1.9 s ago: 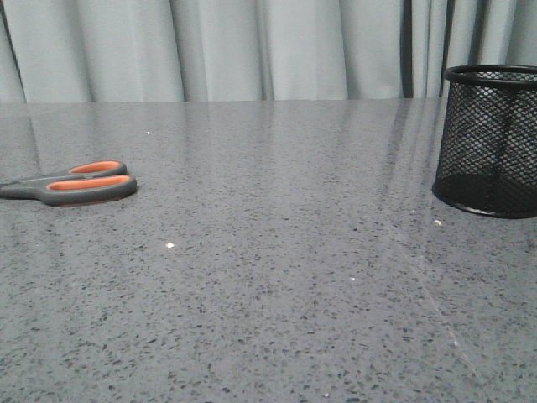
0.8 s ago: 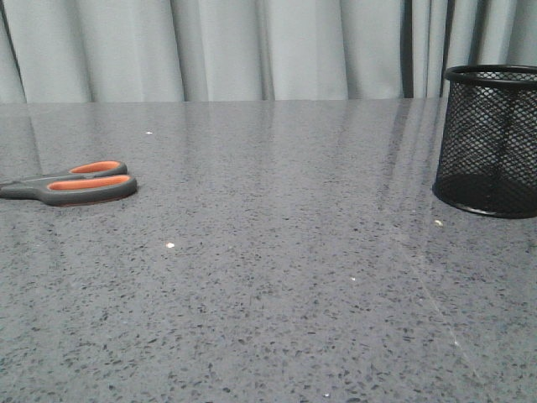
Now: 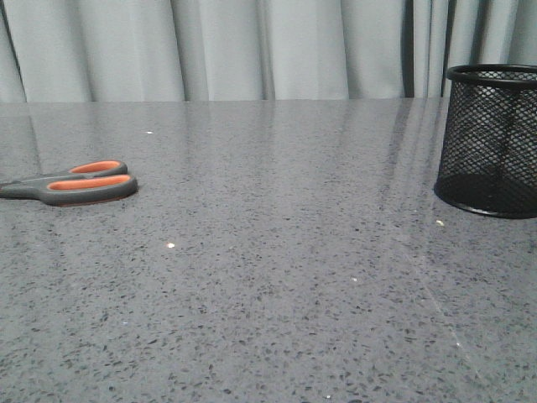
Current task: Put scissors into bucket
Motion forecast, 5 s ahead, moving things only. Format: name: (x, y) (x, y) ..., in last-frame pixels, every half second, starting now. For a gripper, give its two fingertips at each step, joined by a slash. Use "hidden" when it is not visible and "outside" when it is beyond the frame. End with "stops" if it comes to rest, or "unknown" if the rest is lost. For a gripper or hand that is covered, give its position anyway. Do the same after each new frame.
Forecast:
grey and orange scissors: (71, 184) (71, 184) (71, 184) (71, 184) (71, 184) (71, 184) (71, 184) (73, 182) (74, 179) (75, 176) (78, 173)
robot's left gripper: outside outside outside outside outside (16, 143)/outside (41, 171)/(14, 194) (45, 170)/(23, 193) (50, 161)/(36, 188) (27, 169)/(20, 192) (29, 177)/(22, 195)

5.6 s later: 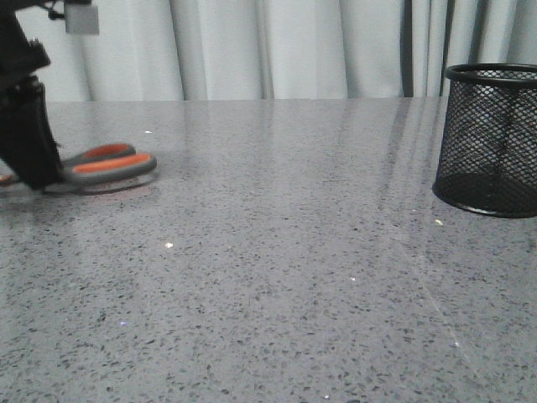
black mesh bucket: (491, 140) (491, 140) (491, 140) (491, 140) (491, 140) (491, 140) (491, 140) (491, 140) (497, 144) (503, 148) (507, 150)
robot's left gripper: (32, 169)/(29, 178) (68, 13)/(70, 23) outside outside outside outside outside stops

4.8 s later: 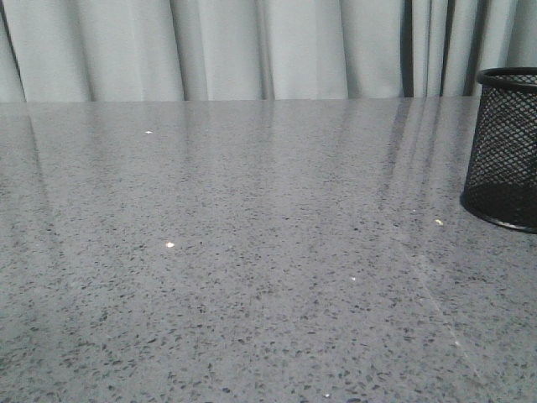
grey and orange scissors: hidden (528, 74) (516, 153) (512, 153) stops

